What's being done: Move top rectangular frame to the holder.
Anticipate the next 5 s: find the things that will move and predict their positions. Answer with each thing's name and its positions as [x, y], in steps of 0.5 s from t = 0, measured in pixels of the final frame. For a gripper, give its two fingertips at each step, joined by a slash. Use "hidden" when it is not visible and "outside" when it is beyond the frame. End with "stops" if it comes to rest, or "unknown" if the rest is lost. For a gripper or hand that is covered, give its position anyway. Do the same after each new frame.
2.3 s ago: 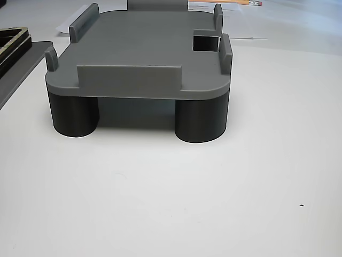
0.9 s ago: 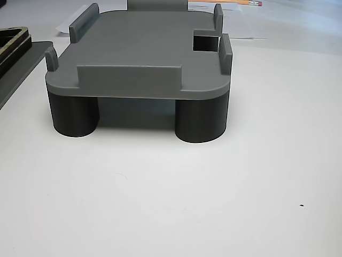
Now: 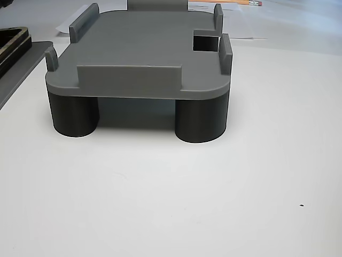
black robot gripper: [0, 8]/[6, 6] [1, 22]/[17, 19] [1, 37]/[28, 31] [2, 39]/[26, 35] [3, 41]/[25, 37] [5, 41]/[23, 39] [6, 42]/[22, 41] [6, 42]/[20, 42] outside outside outside

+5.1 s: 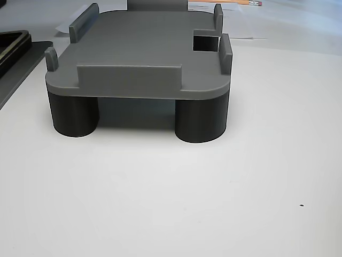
wooden rectangular frame: hidden hidden [144, 1] [148, 7] [151, 16] [148, 21] [148, 22] [148, 23] [147, 25] [146, 31] [146, 36]
black robot gripper: outside outside [67, 19]/[79, 16] [68, 29]/[81, 26] [68, 40]/[82, 38] [65, 45]/[79, 41] [65, 45]/[79, 42] [66, 45]/[79, 42] [64, 46]/[79, 43] [61, 48]/[78, 45] outside

